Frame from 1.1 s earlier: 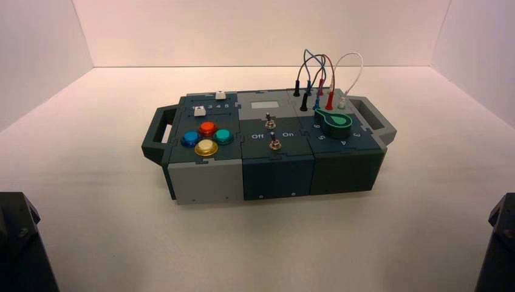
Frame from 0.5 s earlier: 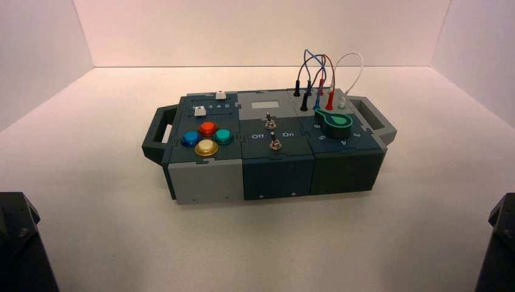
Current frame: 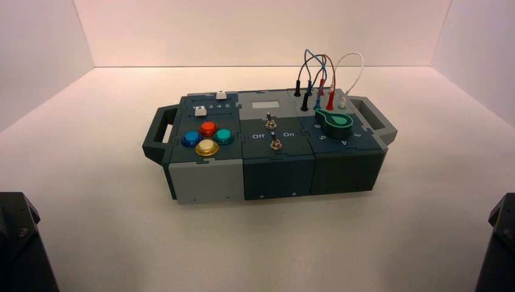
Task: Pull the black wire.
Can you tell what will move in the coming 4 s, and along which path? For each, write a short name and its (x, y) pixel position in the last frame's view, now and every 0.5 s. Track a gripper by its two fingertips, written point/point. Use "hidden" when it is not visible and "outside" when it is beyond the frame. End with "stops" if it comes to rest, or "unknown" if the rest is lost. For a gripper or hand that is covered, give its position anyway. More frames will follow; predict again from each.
robot's left gripper: outside (188, 32)/(188, 32) (204, 42)/(204, 42) (205, 45)/(205, 45) (206, 51)/(206, 51) stops
robot's right gripper: outside outside (388, 9)/(392, 9) (347, 32)/(383, 40) (324, 72)/(369, 77) (296, 91)/(336, 93) (287, 90)/(325, 91) (282, 98)/(319, 99) (300, 99)/(305, 99)

